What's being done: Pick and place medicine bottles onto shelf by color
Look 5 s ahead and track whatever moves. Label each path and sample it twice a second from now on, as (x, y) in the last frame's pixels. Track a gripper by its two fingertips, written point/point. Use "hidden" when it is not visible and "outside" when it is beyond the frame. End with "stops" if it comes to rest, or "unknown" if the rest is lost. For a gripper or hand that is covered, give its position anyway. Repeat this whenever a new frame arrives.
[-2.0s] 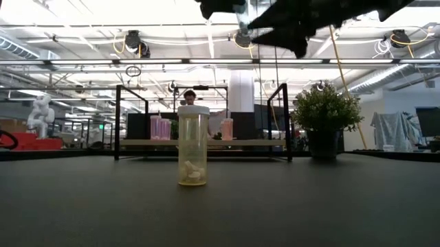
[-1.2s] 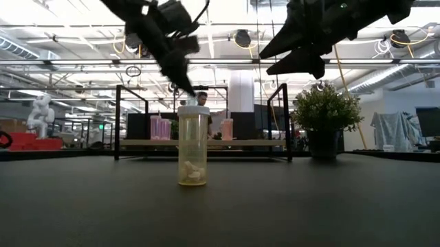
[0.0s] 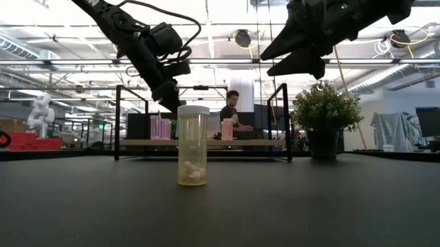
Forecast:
yellow medicine bottle: (193, 145) (193, 145) (193, 145) (193, 145) (193, 145) (193, 145) (193, 145) (188, 145) (188, 145) (212, 96) (214, 87)
left gripper: (185, 118)/(182, 117) (186, 118)/(182, 117) (187, 117)/(182, 116) (188, 114)/(183, 115) (192, 64)/(188, 69) (196, 13)/(192, 17) outside outside outside (201, 1)/(197, 6) (209, 19)/(204, 24)
right gripper: (261, 58)/(267, 73) (261, 58)/(267, 73) (261, 58)/(267, 73) (261, 58)/(267, 73) (258, 28)/(261, 49) (269, 40)/(259, 67) (231, 96)/(215, 107) (199, 169)/(203, 156) (189, 174)/(195, 162) (214, 115)/(214, 115) (216, 104)/(216, 105)

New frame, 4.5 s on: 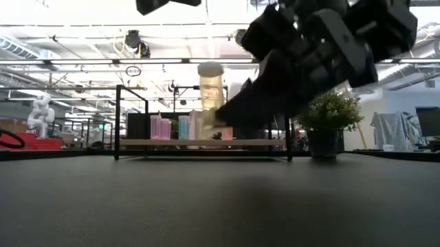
yellow medicine bottle: (212, 96) (214, 87) (217, 79) (219, 70) (220, 75) (215, 93) (207, 115) (206, 121) (204, 126) stops
left gripper: (201, 1)/(197, 6) (209, 19)/(204, 24) (216, 36)/(211, 41) (223, 53)/(218, 59) (223, 61)/(219, 65) (219, 83)/(215, 85) (211, 105)/(207, 105) (211, 113)/(207, 113) (209, 119)/(205, 119) (209, 121)/(205, 121) (208, 103)/(202, 104)
right gripper: (214, 115)/(214, 115) (216, 104)/(216, 105) (218, 93)/(218, 95) (220, 82)/(220, 85) (226, 90)/(224, 95) (244, 103)/(244, 111) (256, 106)/(268, 114) (260, 109)/(269, 116) (259, 110)/(268, 117) (257, 110)/(268, 117) (248, 86)/(256, 99)

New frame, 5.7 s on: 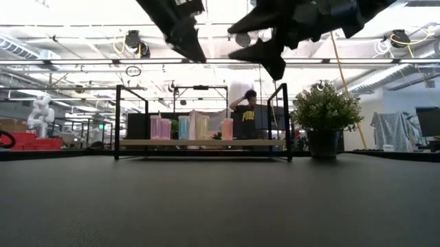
left gripper: (206, 61)/(197, 62) (120, 55)/(108, 51) (46, 46)/(27, 36) outside outside outside outside outside outside outside outside
right gripper: (228, 30)/(228, 56) (227, 35)/(230, 61) (198, 42)/(207, 68) (62, 44)/(88, 73) (0, 85)/(13, 105) outside outside outside outside (2, 43)/(8, 49) outside

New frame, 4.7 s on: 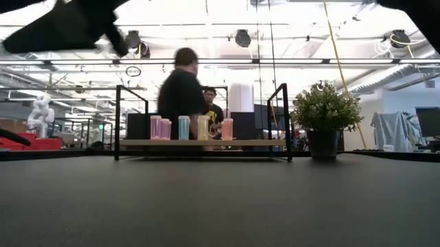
orange medicine bottle: hidden hidden hidden hidden hidden hidden (145, 62) (236, 87) (231, 122) (232, 128) (232, 128)
left gripper: outside outside outside outside outside outside (153, 33)/(136, 42) (238, 77)/(231, 80) (235, 114)/(228, 113) (236, 120)/(228, 120) (230, 117)/(221, 117)
right gripper: (2, 43)/(8, 49) outside outside outside outside outside outside (328, 39)/(336, 55) (341, 48)/(345, 65) (344, 50)/(346, 65) (347, 44)/(350, 60)

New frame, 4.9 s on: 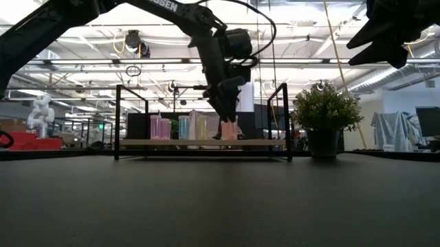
left gripper: (234, 122)/(225, 122) (201, 85)/(195, 86) (168, 47)/(164, 50) (139, 19)/(137, 22) (127, 26)/(125, 29) (115, 34)/(113, 37) (111, 46)/(109, 48) (112, 60)/(110, 62) stops
right gripper: (346, 46)/(349, 63) (353, 30)/(356, 41) (360, 13)/(363, 18) (364, 2)/(367, 3) (357, 14)/(359, 15) (350, 25)/(352, 28) (344, 40)/(345, 43) (337, 56)/(338, 59) (336, 60)/(337, 62) stops

